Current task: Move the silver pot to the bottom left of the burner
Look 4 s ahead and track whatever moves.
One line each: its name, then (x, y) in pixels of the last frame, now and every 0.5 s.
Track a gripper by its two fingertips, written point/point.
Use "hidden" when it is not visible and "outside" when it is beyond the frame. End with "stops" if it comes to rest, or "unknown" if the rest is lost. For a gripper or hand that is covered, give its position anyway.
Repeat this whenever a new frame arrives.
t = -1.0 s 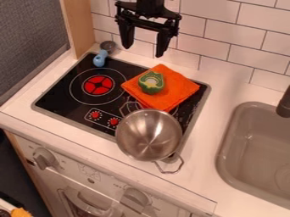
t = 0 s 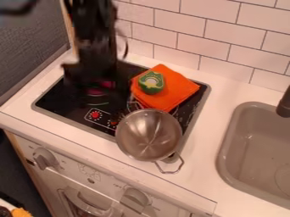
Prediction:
silver pot: (149, 135) (132, 134) (143, 138) (152, 132) (138, 118) (100, 84) (59, 68) (62, 83) (64, 88)
black robot gripper: (78, 104)/(119, 114) (87, 140)/(123, 153) (103, 142)/(131, 151) (118, 135)/(132, 139) (109, 114)/(116, 117) (70, 82)/(78, 84) (31, 68)/(39, 69) (34, 84)/(41, 85) (34, 87)/(49, 87)

